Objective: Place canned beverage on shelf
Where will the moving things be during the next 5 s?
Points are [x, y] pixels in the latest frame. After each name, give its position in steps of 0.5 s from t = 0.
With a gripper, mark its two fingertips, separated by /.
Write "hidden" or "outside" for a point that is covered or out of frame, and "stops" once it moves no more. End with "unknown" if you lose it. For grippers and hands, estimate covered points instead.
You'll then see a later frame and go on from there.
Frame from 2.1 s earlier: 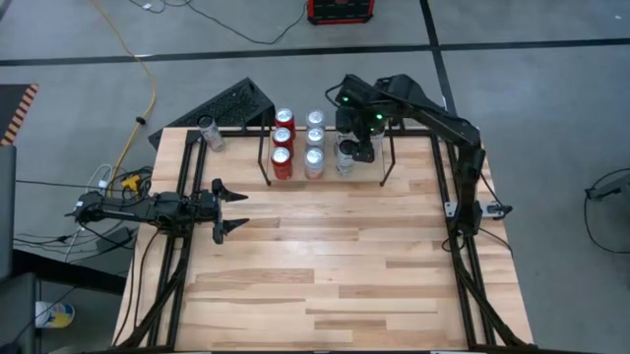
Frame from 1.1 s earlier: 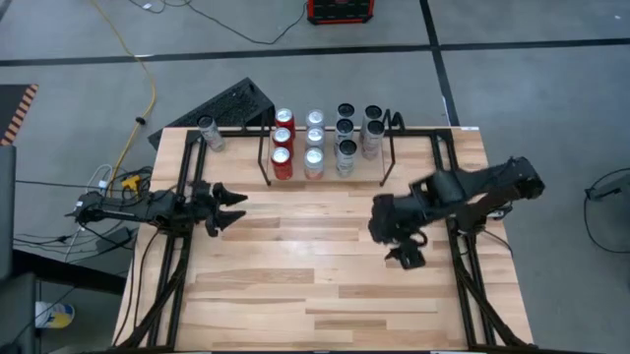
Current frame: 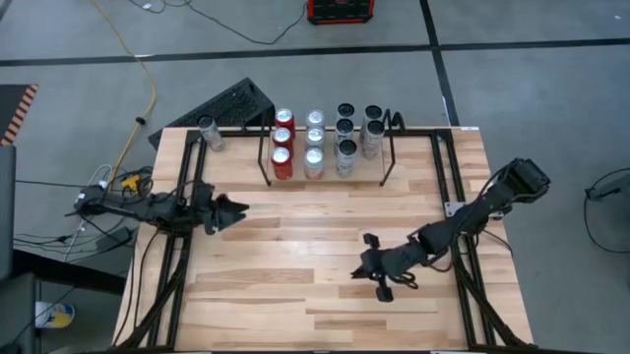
robot's left gripper: [249, 206]/[245, 214] [214, 147]/[228, 160] [208, 118]/[229, 124] [206, 109]/[226, 111] [202, 102]/[221, 109] [198, 116]/[217, 122] [201, 117]/[219, 124] [197, 117]/[215, 126] [197, 118]/[214, 128] [199, 118]/[212, 127] [203, 121]/[216, 130]
robot's right gripper: [353, 277]/[353, 276] [338, 257]/[338, 257] [333, 239]/[333, 239] [334, 236]/[334, 236] [336, 239]/[336, 239] [341, 244]/[341, 244] stops

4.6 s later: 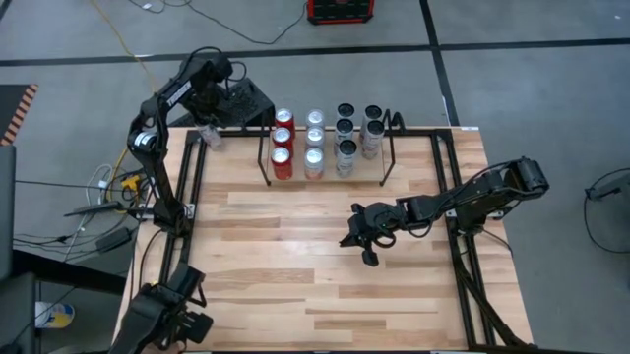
silver can with black lid: [209, 132] [226, 135] [238, 137] [239, 135] [269, 157] [322, 189] [342, 208] [344, 212] [345, 216] stops
robot's left gripper: [199, 119]/[212, 127] [207, 121]/[220, 130] [225, 120]/[236, 132] [217, 117]/[229, 130] [241, 132]/[249, 146] [308, 166]/[312, 183] [338, 185]/[340, 202] [342, 190]/[344, 207] [344, 194]/[344, 214] [343, 189]/[343, 210] [303, 156]/[308, 178]
robot's right gripper: [340, 245]/[340, 245] [340, 245]/[340, 245] [355, 252]/[355, 252] [365, 249]/[365, 249] [372, 243]/[372, 243] [381, 236]/[381, 236] [390, 222]/[390, 222] [391, 218]/[391, 218] [391, 215]/[391, 215] [390, 215]/[390, 215] [376, 215]/[376, 215]

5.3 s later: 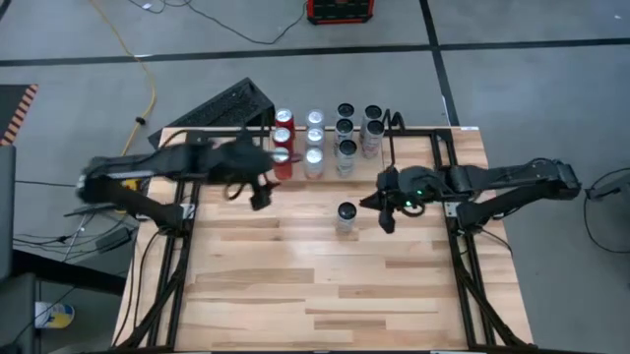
silver can with black lid: [345, 217] [345, 217] [345, 217] [345, 217] [345, 217] [346, 217] [361, 200] [370, 179] [373, 165] [372, 161] [372, 159]
robot's left gripper: [276, 156]/[282, 179] [248, 170]/[251, 190] [241, 182]/[242, 201] [245, 186]/[248, 201] stops
robot's right gripper: [361, 205]/[361, 205] [356, 201]/[357, 200] [353, 210]/[359, 195] [343, 220]/[352, 200] [339, 221]/[349, 202] [342, 217]/[349, 205] [361, 202]/[366, 190] [367, 178]/[370, 166] [371, 163]/[374, 151] [368, 159]/[372, 148] [371, 156]/[375, 146]

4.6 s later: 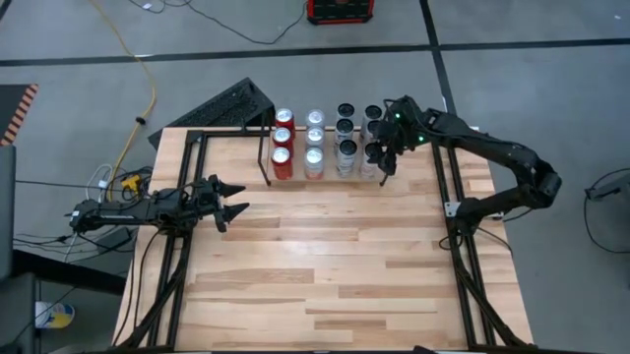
robot's right gripper: [369, 158]/[372, 148] [371, 157]/[375, 146] [374, 154]/[378, 144] [372, 153]/[375, 142] [372, 156]/[375, 145] [371, 160]/[377, 144] [373, 151]/[380, 133] [385, 169]/[387, 149] [383, 199]/[382, 196] [390, 204]/[390, 204] [392, 207]/[392, 207]

